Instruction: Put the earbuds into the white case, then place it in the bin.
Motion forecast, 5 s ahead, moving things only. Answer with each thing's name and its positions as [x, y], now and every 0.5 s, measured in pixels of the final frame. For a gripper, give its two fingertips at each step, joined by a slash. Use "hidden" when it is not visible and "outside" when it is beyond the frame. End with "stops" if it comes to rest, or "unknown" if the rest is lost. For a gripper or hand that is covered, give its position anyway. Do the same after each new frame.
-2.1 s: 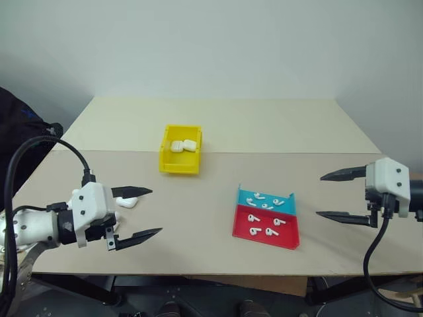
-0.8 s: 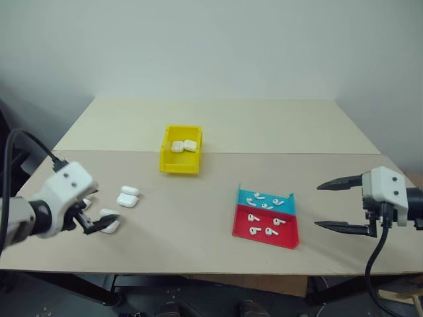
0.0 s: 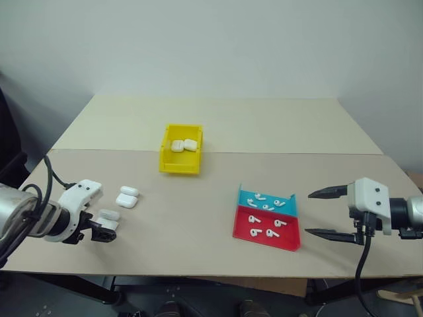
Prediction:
white earbud charging case: [108, 221] [108, 221] [109, 221] [110, 221] [136, 203] [187, 188] [205, 197] [206, 207] stops
left gripper: [93, 215]/[116, 236] [100, 212]/[120, 229] [103, 212]/[122, 228] [105, 212]/[121, 226] [132, 196]/[148, 211] [186, 181]/[202, 199] [207, 185]/[219, 210] [210, 193]/[220, 221] stops
right gripper: [308, 196]/[304, 230] [312, 198]/[309, 232] [313, 198]/[309, 232] [313, 198]/[309, 231] [313, 191]/[310, 224] [305, 190]/[306, 224] [287, 202]/[292, 233] [273, 211]/[276, 233] [268, 216]/[271, 233] [269, 220]/[271, 235] [270, 225]/[271, 236]

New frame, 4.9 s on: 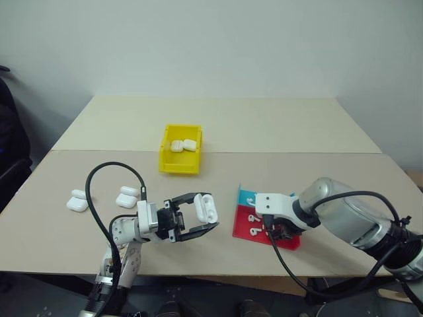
white earbud charging case: [205, 209] [205, 209] [208, 209] [222, 190] [224, 192] [227, 194] [229, 197] [208, 216] [207, 225] [211, 224] [212, 224]
white earbud: [271, 232] [271, 232] [270, 211] [280, 130] [263, 151] [247, 171] [235, 189] [213, 208] [210, 216] [214, 215] [215, 215]
left gripper: [210, 193]/[219, 223] [209, 194]/[218, 223] [211, 193]/[221, 223] [231, 174]/[239, 210] [233, 176]/[240, 213] [235, 179]/[241, 216] [238, 181]/[243, 219] [216, 201]/[219, 234] [213, 209]/[219, 242] [216, 208]/[224, 240] [217, 208]/[225, 240]
right gripper: [270, 225]/[271, 236] [270, 228]/[270, 234] [266, 208]/[266, 214] [274, 125]/[271, 137] [258, 144]/[257, 158] [242, 162]/[243, 179] [230, 172]/[232, 201] [260, 137]/[258, 160] [272, 183]/[274, 198] [276, 194]/[279, 207] [276, 195]/[279, 208]

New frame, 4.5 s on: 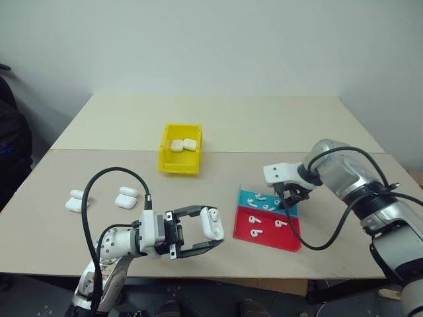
white earbud charging case: [211, 224] [212, 224] [213, 223] [213, 223] [213, 223] [213, 223] [213, 224] [217, 216] [225, 191] [230, 182] [232, 183]
white earbud: [214, 215] [215, 215] [216, 215] [215, 215] [216, 215] [216, 215] [216, 215] [219, 207] [227, 182] [233, 174] [236, 174]
white earbud: [278, 202] [278, 202] [278, 202] [278, 202] [278, 202] [278, 202] [278, 202] [278, 180] [287, 132] [265, 148] [241, 184]
left gripper: [216, 208]/[224, 240] [217, 208]/[225, 240] [218, 208]/[226, 240] [217, 207]/[225, 239] [218, 208]/[226, 240] [218, 208]/[226, 240] [218, 209]/[226, 240] [222, 201]/[230, 233] [230, 176]/[238, 208] [236, 168]/[243, 201] [238, 169]/[245, 202]
right gripper: [276, 194]/[279, 207] [276, 195]/[279, 208] [276, 197]/[278, 209] [276, 197]/[278, 208] [276, 198]/[278, 207] [276, 199]/[278, 206] [276, 199]/[278, 205] [277, 177]/[275, 184] [288, 125]/[284, 132] [268, 141]/[264, 149] [243, 178]/[240, 187]

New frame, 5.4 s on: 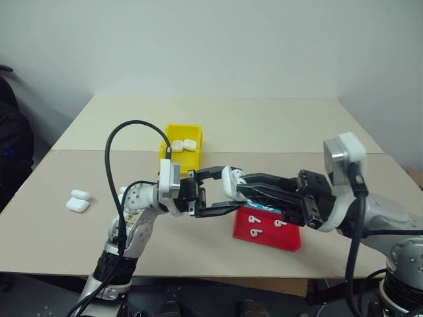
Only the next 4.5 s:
white earbud charging case: [233, 183] [233, 184] [235, 184] [239, 185] [241, 185] [244, 185] [231, 174] [205, 157] hidden [184, 157]
white earbud: [239, 185] [239, 187] [241, 191] [244, 192] [246, 193] hidden hidden hidden hidden hidden
left gripper: [239, 169]/[247, 203] [240, 169]/[247, 203] [240, 170]/[247, 204] [244, 171]/[251, 202] [245, 171]/[252, 203] [245, 171]/[253, 202] [230, 162]/[240, 187] [199, 151]/[215, 163] [174, 145]/[200, 151] [164, 156]/[182, 179]
right gripper: [241, 178]/[237, 188] [239, 179]/[235, 189] [243, 183]/[238, 202] [240, 149]/[239, 153] [223, 171]/[223, 174] [231, 166]/[230, 169] [253, 145]/[252, 148] [257, 153]/[256, 156] [268, 164]/[267, 167] [311, 191]/[311, 193]

